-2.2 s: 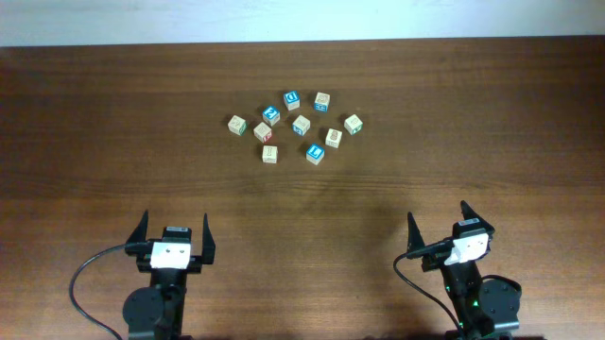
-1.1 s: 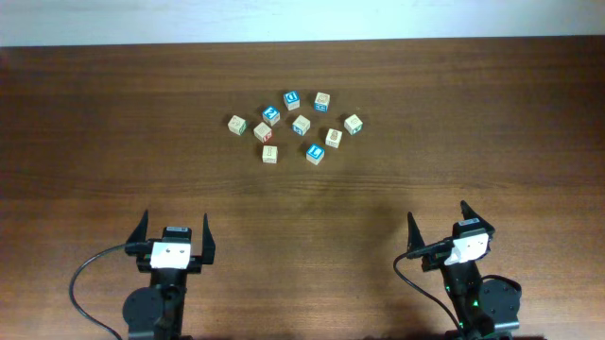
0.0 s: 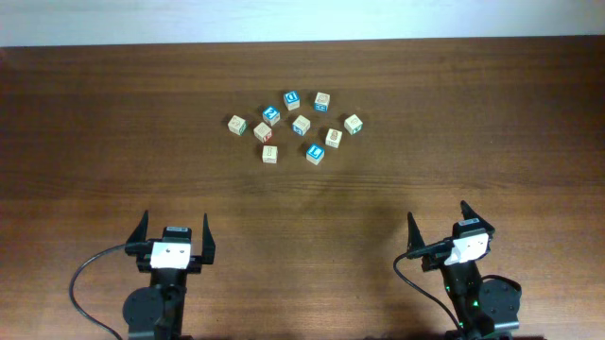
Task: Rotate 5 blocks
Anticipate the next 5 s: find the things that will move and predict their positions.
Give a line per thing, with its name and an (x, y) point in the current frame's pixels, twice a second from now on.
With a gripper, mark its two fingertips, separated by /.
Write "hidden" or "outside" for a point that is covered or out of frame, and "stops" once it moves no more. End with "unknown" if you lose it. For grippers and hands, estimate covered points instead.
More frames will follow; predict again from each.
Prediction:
robot's left gripper: (147, 212)/(201, 215) (147, 212)/(201, 215) (147, 212)/(201, 215) (147, 212)/(201, 215) (147, 212)/(201, 215) (147, 212)/(201, 215) (147, 212)/(201, 215) (147, 212)/(201, 215) (147, 213)/(200, 215) (146, 208)/(200, 208) (164, 97)/(219, 108)
robot's right gripper: (411, 214)/(459, 202) (411, 214)/(459, 202) (411, 214)/(459, 202) (411, 214)/(459, 202) (411, 214)/(459, 202) (411, 214)/(459, 202) (411, 214)/(459, 202) (411, 214)/(459, 202) (411, 213)/(460, 202) (407, 215)/(455, 199) (401, 150)/(449, 129)

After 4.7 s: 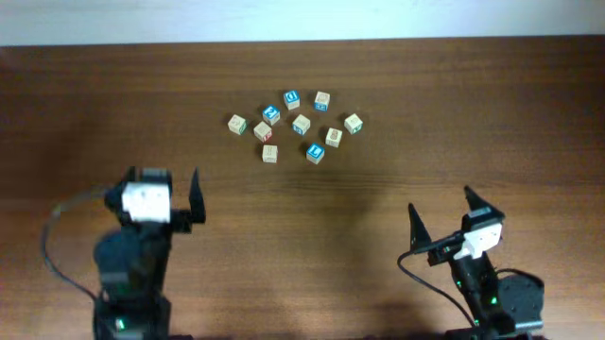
wooden block with green V: (353, 124) (353, 124) (353, 124) (354, 126) (354, 128) (360, 156) (349, 186) hidden (360, 190) stops
robot's left gripper: (137, 171)/(194, 174) (183, 67)/(234, 78) (206, 81)/(250, 88) (199, 93)/(235, 92) stops
robot's right gripper: (411, 205)/(462, 188) (380, 99)/(422, 84) (327, 111)/(357, 104) (345, 118)/(363, 111) (344, 125)/(356, 119) (357, 140)/(365, 138) (345, 188)/(352, 188) (355, 194)/(362, 194) (355, 190)/(367, 190) (345, 167)/(362, 166) (324, 133)/(341, 134)

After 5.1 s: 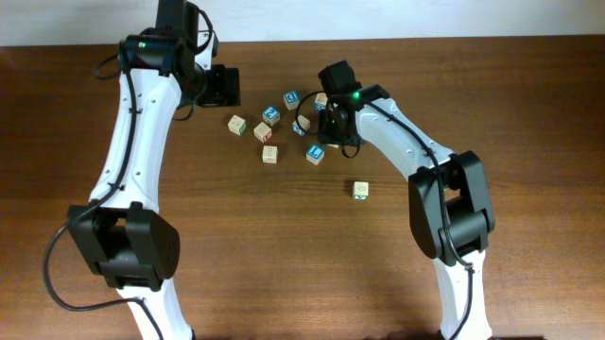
wooden block with red picture: (333, 138) (335, 141) (336, 164) (337, 187) stops
wooden block with blue L: (315, 154) (315, 154) (315, 154) (315, 154) (315, 154) (320, 164) (313, 189) stops
wooden block with outlined I: (269, 154) (269, 154) (269, 154) (269, 154) (269, 154) (269, 154) (269, 154) (269, 154) (268, 155) (261, 162) (269, 170)
robot's left gripper: (196, 97)/(238, 94) (196, 98)/(239, 95) (196, 98)/(239, 95) (195, 99)/(239, 96) (175, 86)/(224, 84) (162, 86)/(211, 83) (162, 89)/(211, 87) (166, 87)/(215, 83) (123, 84)/(172, 72) (123, 85)/(171, 72) (122, 98)/(169, 82)
robot's right gripper: (325, 135)/(341, 136) (330, 137)/(340, 137) (336, 184)/(347, 185) (328, 177)/(349, 177) (303, 149)/(323, 152) (311, 158)/(324, 160) (305, 193)/(319, 192) (299, 176)/(319, 175) (267, 145)/(288, 143) (250, 154)/(271, 148) (264, 171)/(274, 169)

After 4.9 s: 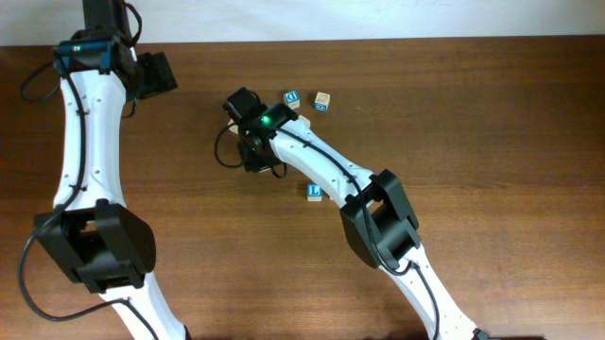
wooden block with outlined I: (263, 164) (294, 194) (300, 193) stops
wooden block with blue side: (301, 125) (301, 125) hidden hidden hidden hidden (281, 196) stops
robot's left gripper: (118, 96)/(165, 79) (149, 99)/(196, 87) (149, 100)/(197, 87) (150, 100)/(196, 87) (150, 100)/(197, 88) (150, 101)/(197, 89) (150, 104)/(197, 92) (167, 101)/(207, 88) (184, 145)/(218, 135) (220, 198)/(235, 194) (241, 199)/(258, 196)
robot's right gripper: (257, 163)/(266, 160) (289, 194)/(302, 192) (287, 156)/(306, 153) (291, 119)/(309, 121) (294, 124)/(307, 126) (283, 157)/(293, 157) (275, 200)/(290, 198) (262, 126)/(280, 124) (410, 139)/(427, 141) (373, 184)/(382, 186) (363, 190)/(372, 191)

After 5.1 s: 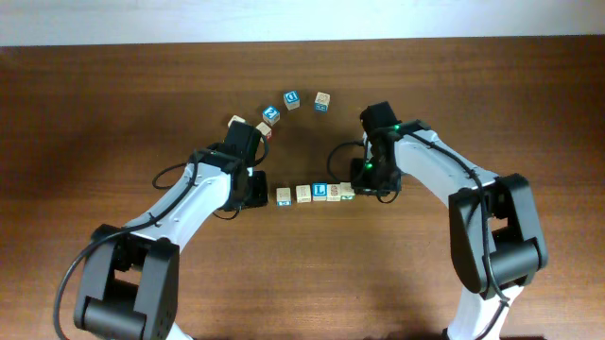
wooden block with green V: (347, 191) (336, 191) (332, 192) stops
wooden block with red picture: (334, 193) (322, 193) (318, 194) hidden hidden hidden hidden (316, 194) stops
wooden block with blue L: (320, 192) (309, 192) (304, 193) hidden hidden hidden hidden (302, 193) stops
wooden block with outlined I: (303, 194) (294, 194) (290, 195) hidden hidden hidden hidden (286, 195) stops
robot's left gripper: (241, 199)/(258, 197) (241, 196)/(259, 193) (162, 118)/(187, 107) (148, 124)/(172, 112) (152, 128)/(175, 117) (153, 129)/(175, 118) (198, 156)/(214, 152) (223, 187)/(229, 186) (248, 186)/(249, 186) (259, 195)/(259, 195) (264, 193)/(264, 193)
robot's right gripper: (355, 191)/(364, 192) (342, 192)/(351, 192) (302, 184)/(316, 182) (275, 215)/(275, 215) (273, 214)/(273, 214) (273, 207)/(273, 207) (323, 161)/(323, 161) (341, 194)/(342, 194) (345, 196)/(345, 196) (344, 192)/(344, 193) (342, 192)/(342, 192)

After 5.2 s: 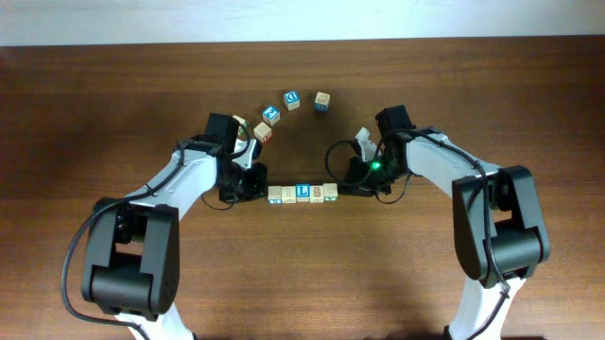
robot's right gripper: (340, 191)/(340, 191) (337, 192)/(338, 192) (332, 190)/(348, 194) (349, 183)/(370, 188) (346, 175)/(381, 181) stops

